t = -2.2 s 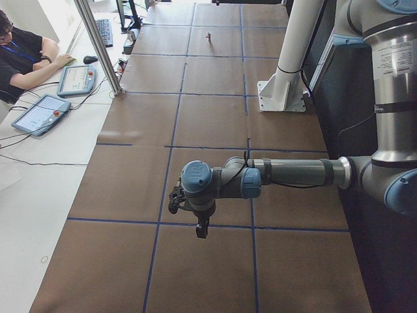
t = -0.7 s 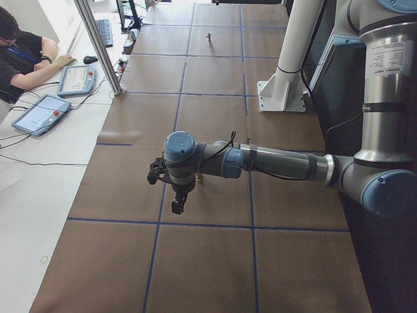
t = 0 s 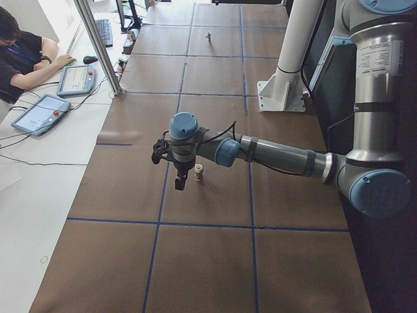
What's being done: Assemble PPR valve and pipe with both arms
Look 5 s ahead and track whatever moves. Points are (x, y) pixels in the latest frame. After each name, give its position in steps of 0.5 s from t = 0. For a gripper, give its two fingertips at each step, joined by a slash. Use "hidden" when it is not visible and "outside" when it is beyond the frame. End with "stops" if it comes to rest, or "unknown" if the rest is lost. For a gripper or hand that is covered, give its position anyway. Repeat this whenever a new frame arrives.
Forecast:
white and brass PPR valve: (199, 172) (199, 172) (199, 172) (199, 172) (199, 172) (199, 172) (200, 162) (203, 134) (207, 106) (209, 87) (207, 86)
robot's left gripper: (183, 186)/(189, 167) (192, 176)/(195, 158) (197, 177)/(200, 161) (199, 178)/(202, 162) (199, 177)/(202, 161) (200, 174)/(201, 166) (199, 169)/(200, 163) (198, 137)/(198, 132) (212, 99)/(211, 95) (210, 81)/(208, 77) (209, 82)/(207, 79)

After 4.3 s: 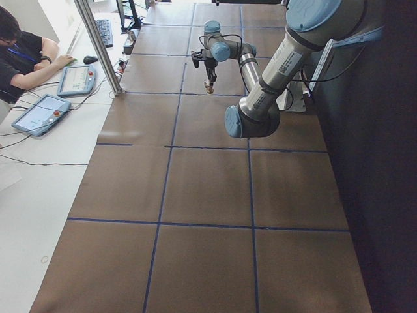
robot's left gripper: (211, 84)/(210, 81) (209, 81)/(207, 77) (208, 84)/(207, 80) (208, 85)/(206, 82) (208, 88)/(206, 83) (210, 87)/(205, 78) (211, 93)/(209, 82) (207, 118)/(211, 105) (193, 155)/(201, 140) (192, 215)/(199, 194) (199, 232)/(205, 208)
robot's right gripper: (218, 8)/(215, 4) (218, 8)/(215, 4) (218, 8)/(215, 4) (218, 8)/(215, 4) (218, 8)/(215, 4) (218, 8)/(215, 4) (218, 8)/(215, 4) (217, 8)/(215, 4) (215, 7)/(212, 3) (211, 6)/(209, 2) (208, 10)/(207, 6)

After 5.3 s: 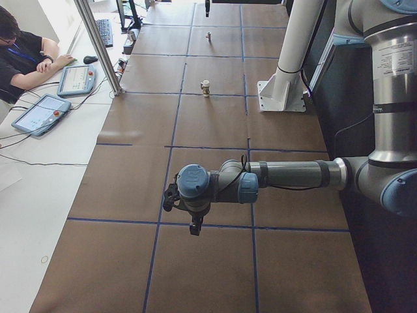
small metal pipe fitting: (208, 37) (208, 37) (208, 37) (208, 37) (208, 37) (208, 36) (207, 36) (203, 38) (202, 48) (202, 57) (203, 65)
robot's right gripper: (208, 19)/(207, 14) (209, 31)/(208, 25) (210, 37)/(209, 31) (210, 38)/(209, 32) (210, 39)/(209, 33) (210, 39)/(209, 36) (208, 38)/(208, 36) (202, 36)/(202, 34) (201, 47)/(201, 45) (206, 62)/(207, 60) (205, 72)/(207, 69)

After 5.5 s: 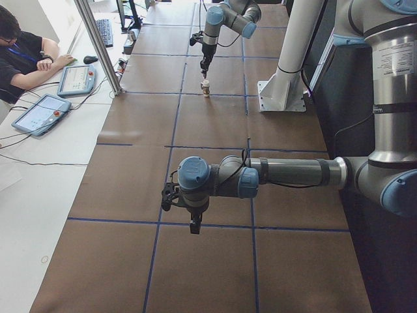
robot's right gripper: (204, 76)/(206, 74) (206, 79)/(208, 76) (206, 79)/(208, 76) (206, 79)/(208, 77) (208, 80)/(209, 78) (208, 81)/(209, 78) (207, 82)/(210, 76) (203, 78)/(207, 69) (192, 64)/(195, 55) (185, 43)/(186, 35) (191, 20)/(189, 14)

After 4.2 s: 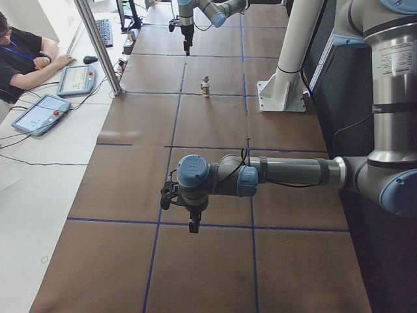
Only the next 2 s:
robot's left gripper: (197, 228)/(200, 204) (198, 230)/(201, 206) (206, 235)/(208, 211) (215, 238)/(217, 213) (216, 238)/(217, 214)
robot's right gripper: (189, 58)/(191, 49) (185, 35)/(185, 28) (196, 14)/(193, 8) (212, 5)/(209, 1) (215, 5)/(213, 1)

